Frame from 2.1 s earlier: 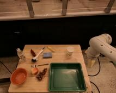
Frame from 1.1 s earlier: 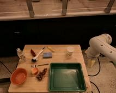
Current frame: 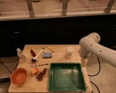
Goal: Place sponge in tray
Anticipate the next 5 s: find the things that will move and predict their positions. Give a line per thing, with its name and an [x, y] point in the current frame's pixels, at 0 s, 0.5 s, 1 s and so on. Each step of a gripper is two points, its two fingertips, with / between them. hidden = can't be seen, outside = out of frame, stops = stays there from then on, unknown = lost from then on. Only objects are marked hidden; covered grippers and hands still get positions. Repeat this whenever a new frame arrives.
robot's right gripper: [83, 66]/[79, 54] [80, 65]/[76, 53] [75, 64]/[69, 53] [71, 63]/[65, 52] [69, 62]/[63, 51] [66, 61]/[60, 51] [64, 61]/[58, 51] [62, 60]/[56, 51] [61, 59]/[54, 51] [58, 59]/[52, 50] [56, 59]/[50, 50]

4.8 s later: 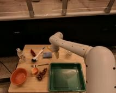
blue sponge: [47, 55] [47, 55] [47, 55] [47, 55] [47, 55] [47, 55] [47, 55] [47, 55] [48, 53] [48, 51] [48, 50]
robot's right gripper: [57, 59]/[51, 50] [55, 59]/[49, 50] [54, 59]/[48, 51] [54, 59]/[48, 51] [53, 59]/[48, 52] [52, 59]/[48, 52] [52, 58]/[48, 53] [50, 56]/[49, 54] [51, 54]/[50, 53] [51, 52]/[50, 51] [52, 50]/[51, 49]

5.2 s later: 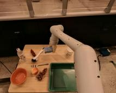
blue sponge: [49, 50] [49, 49] [50, 49] [51, 52] [52, 55] [53, 58] [54, 61] [55, 64] [55, 67] [55, 69] [56, 71]
robot's right gripper: [52, 50]/[51, 49] [53, 49]/[52, 49] [53, 50]/[52, 49] [54, 52]/[53, 51] [55, 54]/[54, 54] [56, 58]/[55, 57] [57, 61]/[56, 60] [57, 63]/[57, 63] [58, 66]/[57, 66] [59, 68]/[57, 67] [59, 70]/[58, 68]

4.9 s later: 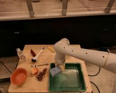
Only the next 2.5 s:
blue sponge: [56, 71] [56, 72] [57, 73] [58, 73] [58, 73] [59, 73]
robot's right gripper: [59, 70]/[58, 68] [60, 71]/[58, 69] [61, 72]/[58, 69] [62, 72]/[58, 69] stops

